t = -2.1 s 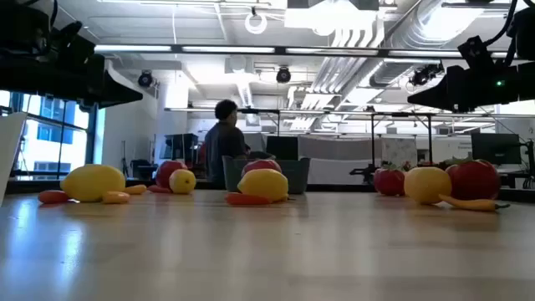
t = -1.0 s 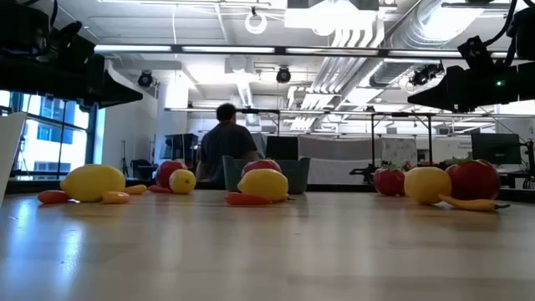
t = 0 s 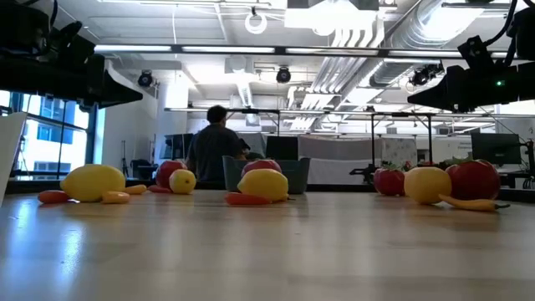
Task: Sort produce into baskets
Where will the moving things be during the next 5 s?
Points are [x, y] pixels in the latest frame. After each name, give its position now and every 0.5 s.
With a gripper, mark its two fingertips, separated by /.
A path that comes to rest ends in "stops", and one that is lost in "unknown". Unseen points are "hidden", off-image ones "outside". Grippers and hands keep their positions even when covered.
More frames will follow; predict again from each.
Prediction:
red tomato with green stem: [389, 181] [389, 181] [389, 181] [389, 181] [389, 181] [388, 181] [387, 181] [361, 174] [317, 162] [282, 155] [284, 166]
robot's right gripper: [408, 101]/[408, 101] [408, 99]/[408, 99] [406, 81]/[406, 81] [393, 119]/[401, 121] [380, 146]/[393, 144] [384, 162]/[390, 158] [393, 181]/[392, 174] [374, 169]/[375, 169] [302, 120]/[305, 120] [288, 159]/[290, 157] [293, 173]/[295, 169]

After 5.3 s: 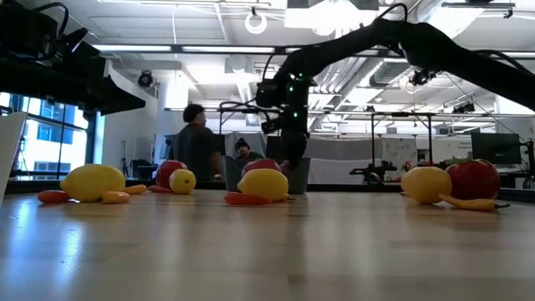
yellow lemon: [263, 186] [263, 186] [263, 186] [263, 186] [263, 186] [263, 186] [263, 186] [261, 184] [307, 123] [487, 40] hidden
robot's left gripper: [145, 105]/[145, 105] [146, 104]/[146, 104] [148, 111]/[148, 111] [148, 124]/[148, 124] [149, 119]/[149, 119] [149, 123]/[149, 123] stops
robot's right gripper: [293, 168]/[294, 163] [281, 146]/[284, 147] [218, 139]/[218, 139] [207, 134]/[207, 134] [263, 91]/[263, 91] [270, 114]/[272, 120] [271, 170]/[270, 167] [271, 195]/[273, 190] [312, 130]/[312, 135] outside outside

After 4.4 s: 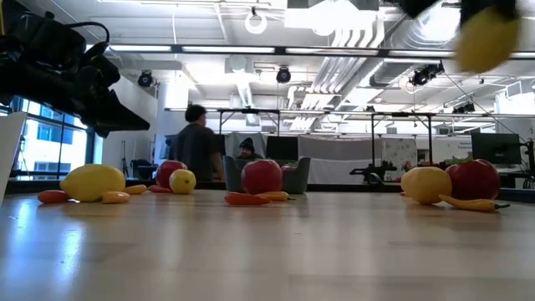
orange chili pepper: [133, 190] [133, 190] [133, 190] [133, 190] [133, 190] [133, 190] [133, 190] [133, 190] [136, 187] [147, 165] [139, 112]
robot's left gripper: [148, 128]/[148, 128] [148, 128]/[148, 128] [151, 122]/[151, 122] [152, 121]/[152, 121] [149, 128]/[149, 128] [154, 113]/[154, 113] [142, 145]/[143, 145] [125, 181]/[129, 181] [125, 193]/[128, 194] [147, 169]/[148, 169] [126, 113]/[126, 112]
robot's right gripper: outside outside outside outside outside outside [383, 137]/[382, 139] [337, 130]/[336, 133] [333, 129]/[332, 130] [317, 118]/[317, 119] [299, 100]/[299, 101]

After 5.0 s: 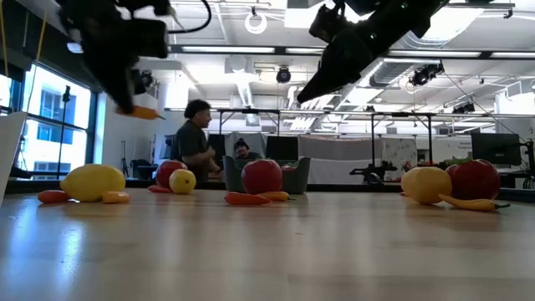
red apple: [262, 178] [262, 178] [262, 178] [262, 178] [262, 178] [262, 178] [262, 178] [262, 178] [264, 178] [268, 175] [266, 162]
robot's left gripper: [126, 113]/[126, 112] outside outside outside [61, 87]/[60, 87] [184, 103]/[184, 103] [210, 102]/[210, 102] [207, 114]/[207, 114] [207, 116]/[207, 116] [207, 116]/[207, 116] [205, 122]/[205, 122]
robot's right gripper: [299, 100]/[299, 101] [291, 98]/[291, 99] [288, 112]/[288, 112] [288, 112]/[288, 112] [288, 111]/[289, 112] [287, 111]/[290, 113] [273, 118]/[284, 126] [250, 142]/[265, 149] [254, 167]/[269, 168] [259, 172]/[271, 175] [259, 135]/[268, 138]

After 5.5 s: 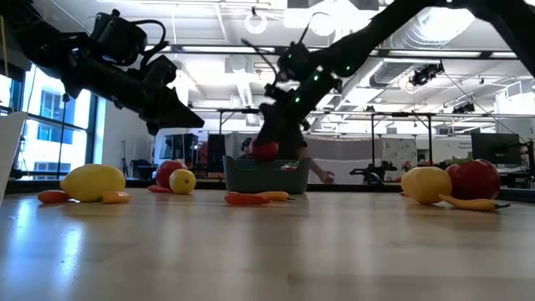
red apple: [264, 148] [260, 163] [261, 172] stops
yellow-orange citrus fruit: [415, 183] [415, 183] [415, 183] [415, 183] [415, 183] [415, 183] [415, 183] [415, 183] [415, 183] [412, 180] [417, 141]
robot's right gripper: [257, 144]/[267, 144] [257, 164]/[268, 163] [256, 165]/[270, 166] [256, 160]/[270, 160] [259, 142]/[261, 142] [293, 135]/[294, 135] [379, 137]/[380, 137] [396, 155]/[413, 153] [401, 169]/[424, 165] [399, 191]/[420, 187] [386, 146]/[401, 148]

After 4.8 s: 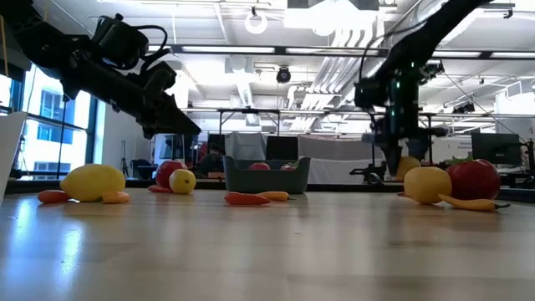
yellow-orange citrus fruit: [405, 170] [436, 99] hidden hidden hidden hidden hidden hidden hidden hidden hidden
robot's left gripper: [200, 132]/[200, 132] [201, 130]/[201, 130] [200, 132]/[200, 132] [200, 132]/[200, 132] [200, 132]/[200, 132] [200, 132]/[200, 132] [201, 130]/[201, 130] [198, 134]/[198, 134] [178, 153]/[179, 154] [161, 156]/[161, 157] [152, 177]/[154, 179]
robot's right gripper: [394, 171]/[409, 169] [430, 105]/[448, 112] outside outside outside outside outside [381, 129]/[381, 129] [339, 124]/[339, 124] stops

